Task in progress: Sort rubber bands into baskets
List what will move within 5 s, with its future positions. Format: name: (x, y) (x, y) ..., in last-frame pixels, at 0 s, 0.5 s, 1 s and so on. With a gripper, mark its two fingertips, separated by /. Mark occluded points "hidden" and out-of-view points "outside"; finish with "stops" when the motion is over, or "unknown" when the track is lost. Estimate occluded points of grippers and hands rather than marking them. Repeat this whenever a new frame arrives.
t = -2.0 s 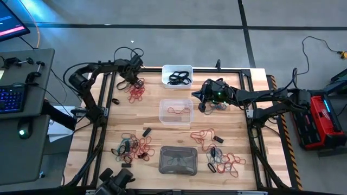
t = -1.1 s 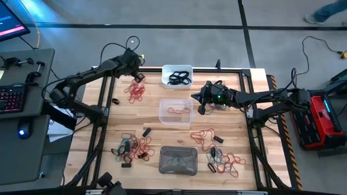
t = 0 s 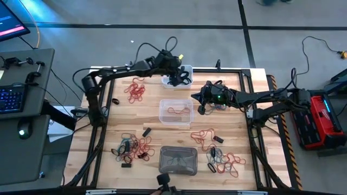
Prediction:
robot's left gripper: (181, 71)/(181, 71) (181, 74)/(181, 75) (181, 74)/(182, 78) (190, 69)/(191, 70) (180, 78)/(180, 78) (161, 94)/(161, 94) (146, 97)/(146, 97) (130, 95)/(130, 95) (122, 96)/(123, 98) (118, 97)/(118, 101) (116, 98)/(117, 102)

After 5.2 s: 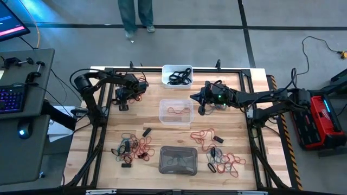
robot's left gripper: (116, 99)/(117, 102) (119, 97)/(119, 97) (135, 86)/(135, 86) (157, 79)/(157, 79) (173, 76)/(173, 76) (175, 77)/(176, 79) (181, 76)/(182, 78) (175, 81)/(175, 81) (171, 92)/(171, 92) stops
robot's right gripper: (190, 97)/(190, 97) (190, 97)/(190, 97) (190, 97)/(190, 97) (190, 97)/(190, 97) (190, 97)/(190, 97) (190, 97)/(190, 97) (195, 93)/(195, 93) (202, 91)/(204, 89) (202, 93)/(205, 90) (201, 92)/(202, 91) (200, 88)/(200, 88)

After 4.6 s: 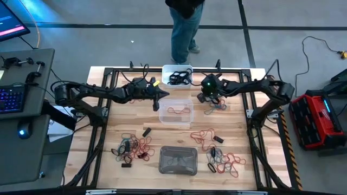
black rubber band: (215, 99) (213, 96) (211, 93) (210, 91) (210, 92) (208, 93) (209, 94) hidden (219, 103) (218, 103) (214, 94)
large black rubber band: hidden hidden hidden hidden hidden hidden hidden hidden (222, 104) (219, 104) (214, 97)
robot's right gripper: (201, 91)/(201, 91) (200, 87)/(200, 87) (203, 84)/(203, 84) (211, 78)/(211, 78) (211, 80)/(211, 80) (208, 91)/(208, 91) (213, 96)/(213, 96) (218, 91)/(218, 91) (220, 93)/(220, 93) (223, 99)/(223, 99) (213, 86)/(213, 86)

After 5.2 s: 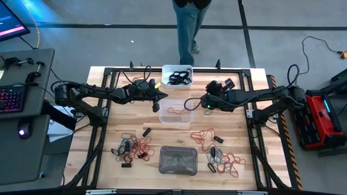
black rubber band: (212, 88) (210, 91) (209, 84) (198, 77) (181, 73) (171, 74) stops
large black rubber band: (211, 93) (210, 95) (201, 96) stops
robot's right gripper: (212, 84)/(212, 84) (207, 88)/(207, 88) (210, 76)/(210, 76) (194, 74)/(194, 74) (175, 66)/(175, 66) (165, 67)/(165, 67) (173, 72)/(175, 71) (176, 76)/(179, 73) (193, 88)/(194, 86) (196, 100)/(198, 95) (198, 102)/(200, 94)

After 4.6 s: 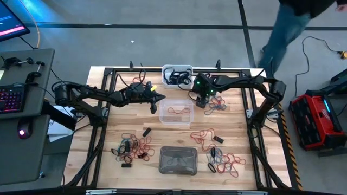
large black rubber band: (198, 97) (198, 97) (198, 97) (198, 97) (198, 97) (198, 97) (198, 97) (198, 97) (197, 93) (195, 89) (193, 84)
robot's right gripper: (196, 101)/(198, 94) (198, 102)/(200, 95) (199, 101)/(201, 95) (199, 98)/(199, 97) (199, 88)/(199, 88) (199, 94)/(200, 91) (199, 95)/(201, 92) (199, 94)/(199, 94) (197, 87)/(197, 87) (194, 83)/(194, 83) (195, 77)/(195, 77)

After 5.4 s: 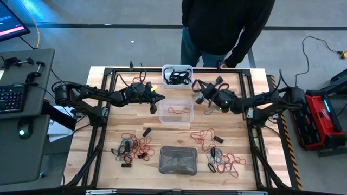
large black rubber band: (197, 86) (200, 84) (204, 82) (206, 82) (202, 85) (199, 88) (199, 90) (202, 99) (203, 107) stops
robot's right gripper: (198, 81)/(198, 81) (203, 88)/(203, 88) (206, 80)/(206, 80) (209, 76)/(209, 76) (206, 80)/(206, 80) (203, 79)/(203, 79) (202, 87)/(202, 87) (202, 101)/(202, 101) (206, 113)/(206, 111) (201, 113)/(203, 108) (197, 99)/(201, 96)

